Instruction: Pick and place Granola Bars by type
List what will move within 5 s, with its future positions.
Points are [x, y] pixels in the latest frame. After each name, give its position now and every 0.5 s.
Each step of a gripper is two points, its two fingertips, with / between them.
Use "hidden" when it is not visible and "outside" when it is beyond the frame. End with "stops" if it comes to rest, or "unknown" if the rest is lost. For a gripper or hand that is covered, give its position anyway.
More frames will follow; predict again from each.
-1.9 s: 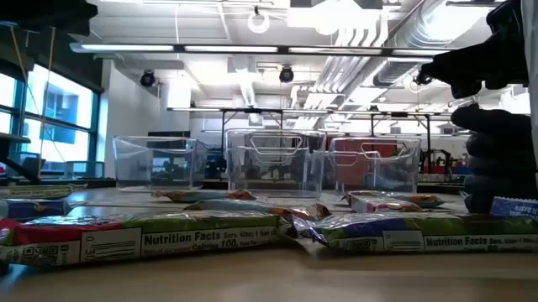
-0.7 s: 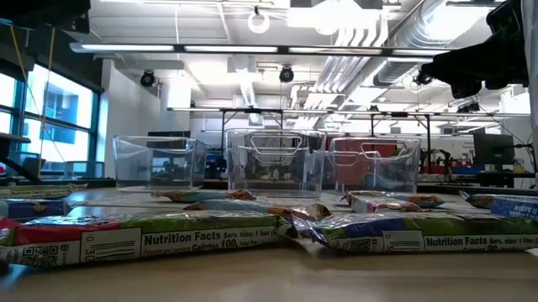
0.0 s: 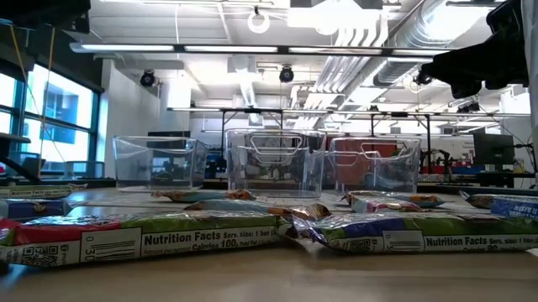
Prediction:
robot's left gripper: [88, 3]/outside [88, 3]/outside outside outside outside outside [78, 73]/[70, 69] [90, 108]/[91, 106] [49, 149]/[53, 149] [54, 151]/[59, 151] [75, 154]/[80, 152]
robot's right gripper: [432, 62]/[423, 69] [431, 57]/[423, 61] [432, 48]/[423, 57] [427, 41]/[421, 50] [430, 36]/[423, 43] [434, 26]/[426, 35] [433, 37]/[424, 45] [435, 37]/[425, 46] [436, 54]/[426, 62] stops

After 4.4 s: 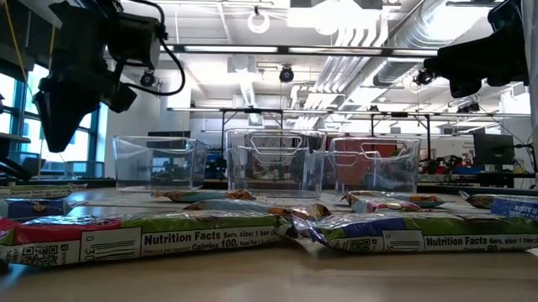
green and white granola bar: [39, 191] [39, 191] [39, 191] [39, 191] [35, 189] [32, 187] [29, 185] [27, 187] stops
robot's left gripper: [53, 151]/[58, 150] [71, 153]/[77, 152] [64, 154]/[71, 154] [62, 156]/[69, 156] [63, 176]/[71, 178] [64, 173]/[71, 177] [62, 194]/[72, 197] [58, 197]/[67, 200] [65, 173]/[74, 174] [43, 174]/[39, 175] [39, 188]/[31, 192]

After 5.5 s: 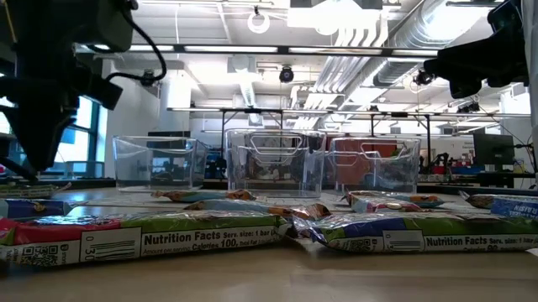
green and white granola bar: [24, 191] [24, 186] [44, 174] [64, 161] [148, 95] [164, 115] [163, 157] [163, 183] [165, 184] [169, 179] [172, 180]
robot's left gripper: [46, 166]/[38, 170] [26, 196]/[13, 204] [19, 203]/[14, 207] [98, 159]/[100, 159] [177, 77]/[181, 76] [176, 130]/[181, 129] [169, 177]/[175, 178] [169, 184]/[176, 185] [176, 176]/[184, 175] [171, 174]/[173, 174] [154, 164]/[151, 168]

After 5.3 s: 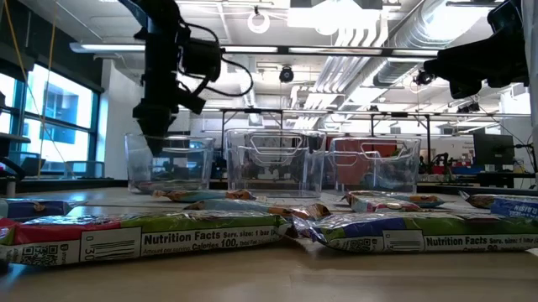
robot's left gripper: [161, 149]/[158, 153] [158, 84]/[157, 79] [114, 65]/[118, 55] outside outside outside outside outside outside outside outside

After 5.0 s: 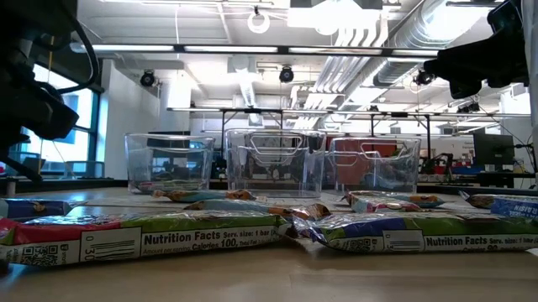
green and white granola bar: [168, 186] [168, 186] [168, 186] [168, 186] [168, 186] [169, 186] [179, 185] [182, 187] [182, 187] [182, 187] [187, 187]
red-tipped granola bar: hidden hidden [62, 110] [152, 100] [176, 140] [179, 174] [180, 179] stops
clear plastic bin: [170, 164] [170, 164] [170, 164] [170, 164] [170, 164] [171, 163] [181, 162] [184, 164] stops
robot's left gripper: outside outside [92, 94]/[106, 92] [183, 85]/[193, 85] [172, 141]/[181, 143] [187, 167]/[195, 169] [186, 175]/[192, 178] stops
robot's right gripper: [436, 58]/[426, 65] [436, 58]/[426, 65] [436, 58]/[426, 65] [436, 58]/[426, 65] [436, 58]/[426, 65] [433, 60]/[424, 67] [435, 56]/[425, 63] [421, 56]/[418, 63] [424, 35]/[422, 41] [424, 38]/[420, 47] [422, 55]/[418, 60]

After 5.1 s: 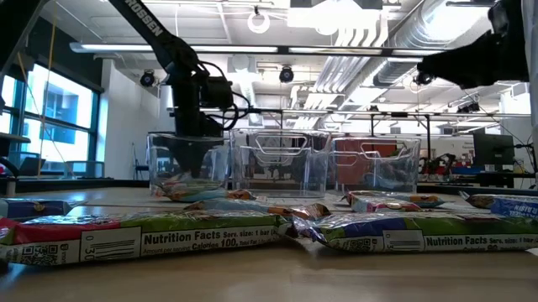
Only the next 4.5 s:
dark-wrapped granola bar: [501, 201] [501, 201] [501, 201] [501, 201] [501, 201] [502, 201] [503, 200] [483, 179] [401, 120] [350, 139]
robot's left gripper: [189, 175]/[196, 177] [177, 175]/[189, 179] [202, 119]/[216, 117] [204, 77]/[217, 75] [208, 72]/[221, 70] [215, 65]/[227, 63] stops
robot's right gripper: [422, 63]/[418, 67] [424, 71]/[418, 78] [421, 69]/[417, 78] [422, 57]/[418, 68] [497, 144]/[491, 148] [513, 190]/[509, 187] [523, 221]/[517, 213] [501, 193]/[501, 193] [373, 101]/[374, 100] [350, 144]/[352, 142]

